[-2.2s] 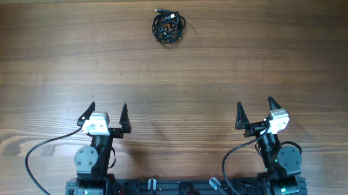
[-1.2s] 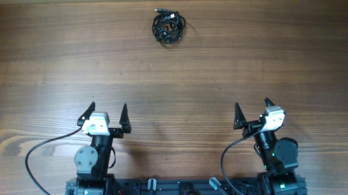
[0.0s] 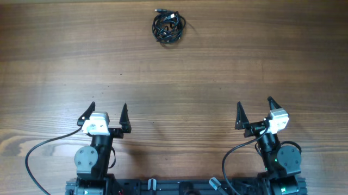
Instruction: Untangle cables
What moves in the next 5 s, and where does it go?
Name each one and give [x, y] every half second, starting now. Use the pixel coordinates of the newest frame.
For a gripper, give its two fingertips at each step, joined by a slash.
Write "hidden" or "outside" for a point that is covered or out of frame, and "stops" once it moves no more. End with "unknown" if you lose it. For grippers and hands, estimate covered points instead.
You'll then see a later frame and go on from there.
robot's left gripper: [95, 103]/[125, 105] [95, 103]/[125, 105] [95, 103]/[125, 105] [95, 103]/[125, 105] [92, 98]/[123, 101] [89, 99]/[120, 102] [117, 78]/[117, 78] [115, 84]/[134, 77] [114, 84]/[135, 76] stops

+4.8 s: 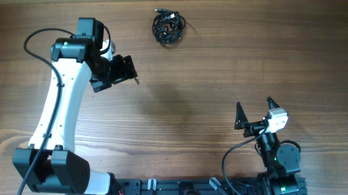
tangled black cable bundle: [169, 27] [169, 27] [169, 27] [169, 27] [169, 27] [169, 27] [168, 38] [167, 56] [166, 75] [165, 82] [165, 82]
robot's left gripper: [113, 84]/[137, 75] [112, 84]/[137, 75] [121, 81]/[128, 78] [129, 68]/[141, 63] [129, 62]/[153, 55] [170, 32]/[194, 40] [173, 53]/[173, 53] [150, 94]/[174, 97] [131, 84]/[156, 77] [166, 82]/[179, 78] [133, 87]/[152, 74]
robot's right gripper: [239, 103]/[267, 98] [239, 103]/[267, 98] [239, 103]/[267, 98] [239, 103]/[267, 98] [239, 103]/[267, 98] [239, 103]/[267, 98] [239, 103]/[267, 98] [239, 103]/[268, 98] [235, 105]/[261, 99] [236, 103]/[256, 102] [239, 101]/[253, 104]

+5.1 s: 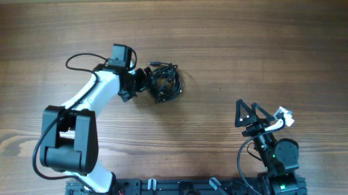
tangled black cable bundle: [165, 82] [167, 83] [171, 85] [173, 88] [167, 89] [166, 88] [166, 88] [164, 90] stops
robot's left gripper: [136, 93]/[157, 82] [155, 88]/[157, 88] [163, 87]/[163, 87] [159, 87]/[160, 87] [136, 91]/[152, 84] [146, 87]/[162, 84] [148, 86]/[155, 85] stops
robot's right gripper: [239, 101]/[253, 104] [242, 99]/[261, 104] [203, 75]/[221, 85] [187, 90]/[187, 90] [189, 90]/[199, 93] [177, 69]/[191, 70] [176, 64]/[182, 64] [170, 76]/[176, 77] [166, 77]/[172, 78] [168, 77]/[170, 77] [164, 74]/[164, 74]

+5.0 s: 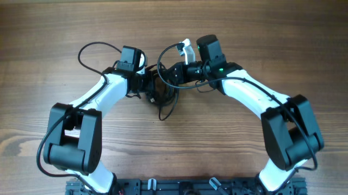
tangled black cable bundle: [163, 89] [162, 83] [160, 84] [147, 79] [168, 85] [170, 84] [168, 81] [172, 82] [176, 84] [172, 87] [170, 88]
robot's left gripper: [147, 85]/[155, 84] [147, 84]/[150, 83] [138, 86]/[139, 86] [128, 84]/[129, 84] [151, 83]/[151, 83] [159, 84]/[159, 84] [151, 84]/[151, 84] [148, 85]/[148, 85] [144, 86]/[144, 86] [131, 89]/[132, 89] [103, 96]/[118, 80]
robot's right gripper: [164, 74]/[164, 74] [172, 68]/[172, 68] [200, 82]/[200, 82] [211, 84]/[212, 84] [179, 72]/[185, 72] [178, 70]/[182, 70] [185, 59]/[185, 59] [234, 53]/[234, 53] [291, 78]/[291, 78] [302, 79]/[302, 80] [301, 87]/[301, 87]

